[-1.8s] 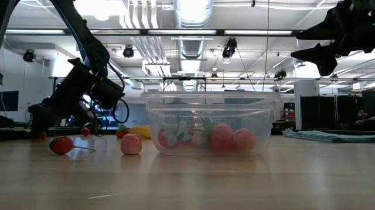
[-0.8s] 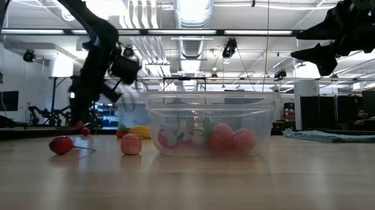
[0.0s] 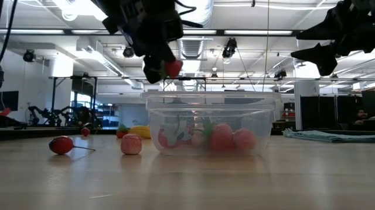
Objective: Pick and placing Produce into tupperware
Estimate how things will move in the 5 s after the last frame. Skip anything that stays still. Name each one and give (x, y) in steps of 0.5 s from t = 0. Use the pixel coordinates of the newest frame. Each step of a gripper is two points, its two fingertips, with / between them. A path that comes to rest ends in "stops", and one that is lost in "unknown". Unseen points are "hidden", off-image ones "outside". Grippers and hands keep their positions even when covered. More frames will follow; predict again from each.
red strawberry: (171, 69) (177, 93) (184, 107) (191, 121) (198, 135) stops
robot's left gripper: (177, 70)/(175, 61) (184, 82)/(182, 64) (156, 69)/(148, 45) (104, 73)/(109, 57) (65, 112)/(76, 108) (50, 118)/(64, 118) (56, 112)/(75, 107) (62, 122)/(81, 118) (63, 134)/(79, 128) (64, 141)/(78, 136) (64, 148)/(73, 146)

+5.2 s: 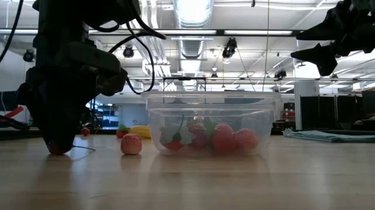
red cherry with stem: (60, 145) (118, 95) (193, 82) (197, 125) (197, 134) stops
round pink fruit: (131, 144) (131, 144) (131, 144) (131, 144) (131, 144) (137, 144) (141, 144) (141, 144) (141, 144) (130, 143) (155, 90)
robot's left gripper: (64, 147)/(72, 146) (123, 97)/(128, 94) (193, 79)/(199, 71) (154, 70)/(160, 51) (131, 84)/(135, 74) (133, 124)/(140, 122) (138, 127)/(146, 126) (148, 131)/(157, 129) (148, 133)/(153, 132) (145, 135)/(147, 135) (154, 39)/(155, 36)

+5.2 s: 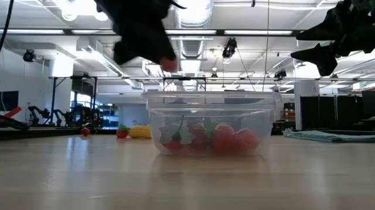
yellow banana: (143, 132) (143, 132) (143, 132) (143, 132) (143, 132) (143, 132) (142, 132) (147, 120) (178, 77) (205, 100) (233, 122)
robot's left gripper: (170, 60)/(173, 55) (159, 76)/(168, 67) (141, 80)/(141, 79) (141, 110)/(135, 111) (146, 115)/(141, 119) (142, 127)/(137, 130) (141, 133)/(136, 136) (145, 128)/(143, 129) (179, 63)/(178, 58) (210, 86)/(216, 74) (175, 80)/(185, 69)

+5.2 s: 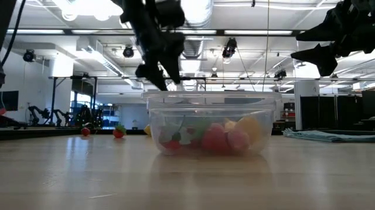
small pink fruit: hidden hidden hidden hidden hidden (179, 101) (186, 82) (193, 92) (195, 122) stops
robot's left gripper: (166, 91)/(177, 82) (166, 118)/(180, 109) (168, 129)/(183, 124) (174, 135)/(184, 132) (173, 136)/(183, 134) (172, 127)/(176, 126) (191, 58)/(191, 54) (187, 88)/(195, 78) (167, 89)/(180, 84) (155, 112)/(165, 109) (150, 117)/(158, 117)

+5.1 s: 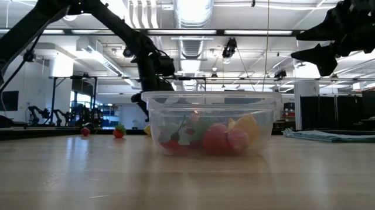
yellow lemon: (153, 130) (153, 130) (153, 130) (160, 95) (195, 29) (190, 107) (179, 127) stops
robot's left gripper: (151, 117)/(159, 117) (149, 130)/(157, 130) (148, 130)/(154, 131) (159, 97)/(164, 94) (197, 41)/(200, 24) (188, 99)/(197, 89) (176, 77)/(189, 70) (156, 108)/(171, 104) (160, 124)/(174, 121) (159, 131)/(171, 129) (161, 131)/(169, 129)

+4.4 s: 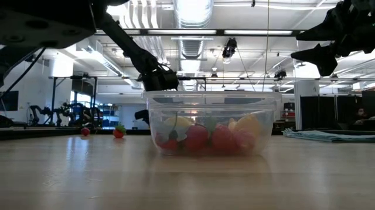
dark red cherry with stem: hidden hidden hidden (198, 31) (199, 68) (199, 118) stops
robot's left gripper: (159, 131)/(172, 129) (161, 131)/(169, 129) (168, 127)/(174, 125) (192, 58)/(194, 52) (199, 58)/(200, 51) (190, 89)/(198, 82) (158, 75)/(171, 71) (154, 105)/(157, 105) (161, 117)/(160, 118) (158, 126)/(158, 126) (158, 131)/(158, 131)

